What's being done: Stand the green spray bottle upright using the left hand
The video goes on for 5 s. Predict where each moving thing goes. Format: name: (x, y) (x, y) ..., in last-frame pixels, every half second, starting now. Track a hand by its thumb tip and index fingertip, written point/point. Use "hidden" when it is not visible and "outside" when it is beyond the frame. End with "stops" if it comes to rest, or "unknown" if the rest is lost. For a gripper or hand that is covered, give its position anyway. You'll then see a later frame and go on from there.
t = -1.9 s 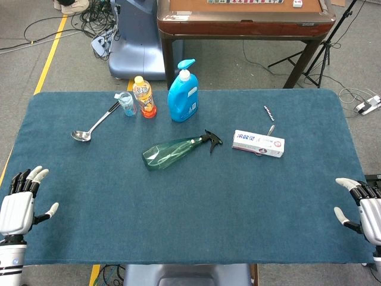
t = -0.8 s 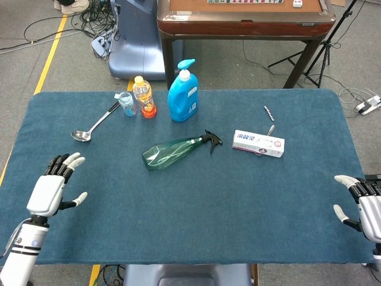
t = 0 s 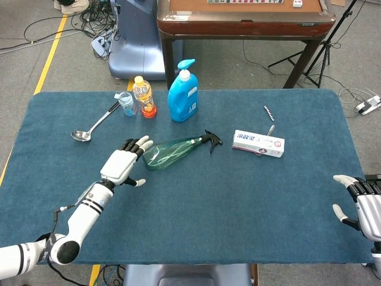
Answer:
green spray bottle: (177, 151) (177, 151) (177, 151) (173, 151) (160, 154) (146, 163) (138, 169) (138, 169) (138, 169) (140, 174) (139, 173)
left hand: (145, 181)/(152, 142) (154, 176)/(160, 139) (156, 172)/(160, 138) (151, 172)/(155, 143) (137, 173)/(142, 143) (123, 181)/(131, 146) (124, 185)/(134, 148) (142, 183)/(151, 148) (141, 178)/(147, 149) (145, 182)/(152, 158) (145, 180)/(152, 157)

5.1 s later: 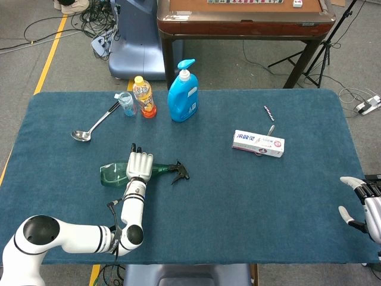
green spray bottle: (139, 173) (145, 171) (156, 161) (152, 153) (143, 149) (132, 149) (123, 150) stops
left hand: (145, 179)/(151, 157) (150, 179)/(157, 155) (159, 173)/(160, 148) (156, 164)/(154, 140) (149, 159)/(143, 135) (138, 157)/(126, 135) (132, 160)/(121, 131) (128, 160)/(116, 132) (114, 169)/(101, 135) (88, 178)/(74, 143) (70, 199)/(59, 163)
right hand: (340, 207)/(341, 178) (338, 207)/(339, 177) (337, 206)/(337, 177) (336, 206)/(337, 177) (336, 206)/(337, 177) (336, 206)/(336, 178) (335, 206)/(336, 177) (336, 206)/(336, 177) (336, 205)/(337, 176) (334, 204)/(334, 176) (332, 205)/(332, 176)

